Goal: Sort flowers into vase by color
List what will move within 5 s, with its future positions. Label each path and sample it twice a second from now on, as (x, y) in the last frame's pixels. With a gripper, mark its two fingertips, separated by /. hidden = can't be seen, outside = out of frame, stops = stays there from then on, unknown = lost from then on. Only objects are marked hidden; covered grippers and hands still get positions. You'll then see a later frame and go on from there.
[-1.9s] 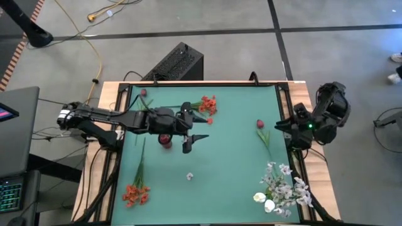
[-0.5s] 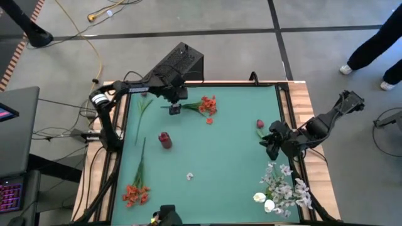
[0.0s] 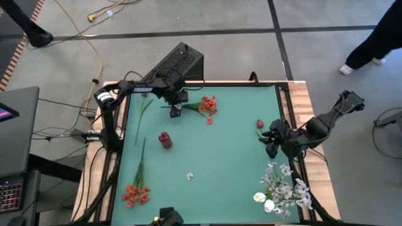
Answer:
orange flower bunch: (200, 107) (205, 87) (185, 91) (171, 108) (171, 119) (173, 122) (174, 123) (176, 124) (179, 126) stops
robot's left gripper: (180, 106)/(180, 110) (187, 96)/(187, 96) (182, 105)/(182, 105) (170, 119)/(170, 119) (168, 129)/(168, 129) (169, 129)/(169, 129) (169, 132)/(169, 132) (169, 130)/(169, 132) (169, 128)/(169, 135) (163, 128)/(163, 134) (161, 130)/(160, 136)
robot's right gripper: (259, 140)/(262, 135) (257, 137)/(261, 133) (253, 141)/(256, 136) (251, 142)/(255, 137) (251, 143)/(254, 138) stops

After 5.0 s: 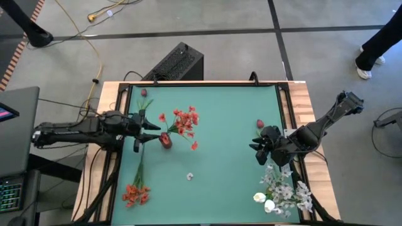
orange flower bunch: (179, 126) (179, 126) (179, 126) (179, 126) (179, 126) (159, 122) (154, 122) stops
dark red tulip: (264, 139) (264, 139) (264, 139) (264, 139) (264, 139) (264, 139) (264, 139) (264, 139) (264, 139) (262, 140) (256, 142)
robot's left gripper: (161, 130)/(160, 136) (166, 148)/(165, 154) (168, 173)/(167, 176) (190, 181)/(190, 181) (201, 151)/(201, 151) (187, 140)/(187, 140) (193, 145)/(193, 145) (175, 160)/(175, 160) (161, 194)/(161, 194) stops
robot's right gripper: (249, 145)/(252, 140) (249, 144)/(252, 139) (249, 144)/(252, 139) (248, 144)/(251, 139) (248, 145)/(251, 140) (248, 145)/(251, 140) (245, 143)/(248, 139) (248, 141)/(252, 138) (264, 150)/(268, 147) (267, 152)/(271, 149) (266, 153)/(270, 151)

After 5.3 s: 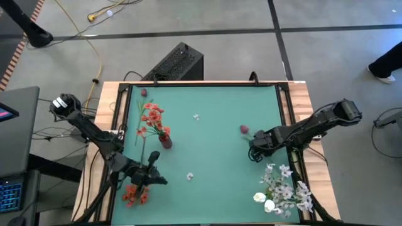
dark red tulip: (252, 143) (219, 131) (204, 141) (192, 142) (179, 139) (166, 137) (165, 130) (164, 127) (162, 126) (156, 130) (158, 132)
robot's left gripper: (167, 185)/(167, 185) (166, 171)/(166, 171) (163, 157)/(163, 157) (160, 149)/(160, 149) stops
robot's right gripper: (263, 152)/(263, 151) (226, 140)/(226, 139) (202, 142)/(202, 142) (171, 144)/(171, 144) (166, 139)/(166, 138) (166, 135)/(166, 135) (166, 130)/(166, 129) (167, 128)/(167, 127) (165, 127)/(165, 127) (160, 132)/(160, 132) (162, 135)/(162, 133)

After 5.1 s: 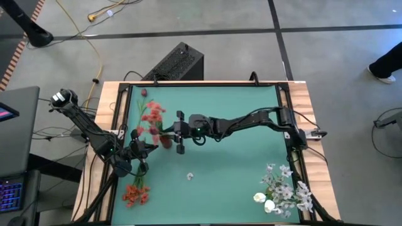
dark red tulip: (142, 112) (142, 112) (142, 112) (142, 112) (142, 112) (142, 112) (142, 112) (142, 112) (142, 112) (143, 109) (145, 98)
robot's left gripper: (159, 147)/(159, 147) (159, 147)/(159, 147) (155, 156)/(155, 156) (135, 133)/(135, 133) (122, 127)/(122, 127) (114, 110)/(114, 110) (133, 98)/(133, 98) (135, 106)/(139, 109) (136, 116)/(142, 119) (142, 119)/(143, 120) (146, 104)/(146, 104)
robot's right gripper: (162, 136)/(162, 132) (172, 140)/(172, 130) (200, 146)/(201, 136) (208, 156)/(208, 146) (215, 163)/(214, 152) (215, 165)/(214, 154) (216, 165)/(215, 154) (216, 167)/(216, 156) (220, 170)/(218, 160) (217, 175)/(215, 164) (219, 176)/(217, 166)

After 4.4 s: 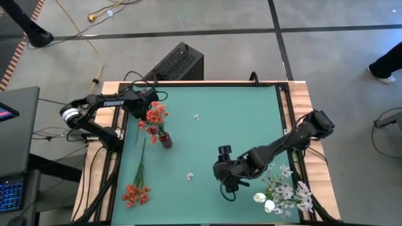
dark red tulip: (142, 112) (146, 101) (130, 89) (111, 76) (134, 120) (150, 164) (170, 175) (177, 161) (179, 146) (178, 141) (176, 138)
robot's left gripper: (140, 118)/(144, 120) (143, 112)/(143, 112) (139, 79)/(139, 79) (126, 87)/(126, 87) (148, 133)/(148, 133) (163, 173)/(163, 173) (172, 173)/(172, 173) (175, 149)/(175, 149) (174, 141)/(174, 141) (174, 137)/(174, 137) (172, 134)/(172, 134)
robot's right gripper: (217, 174)/(216, 164) (219, 177)/(217, 166) (216, 169)/(216, 158) (212, 164)/(212, 153) (209, 155)/(210, 144) (212, 158)/(212, 148) (210, 163)/(210, 153) (207, 163)/(208, 153) stops

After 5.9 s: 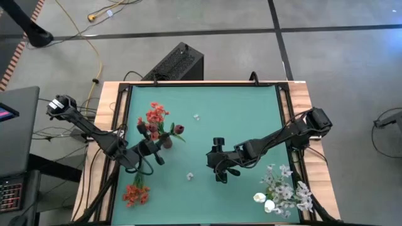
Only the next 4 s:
dark red tulip: (174, 133) (172, 132) (170, 134) (171, 136) (169, 140) (161, 145) (162, 139) (166, 133) (166, 133)
robot's left gripper: (170, 134)/(170, 134) (167, 133)/(167, 133) (166, 137)/(166, 137) (166, 138)/(166, 138) (167, 139)/(169, 145) (160, 140)/(162, 146) (157, 146)/(157, 152) (156, 155)/(156, 161) (137, 150)/(137, 156)

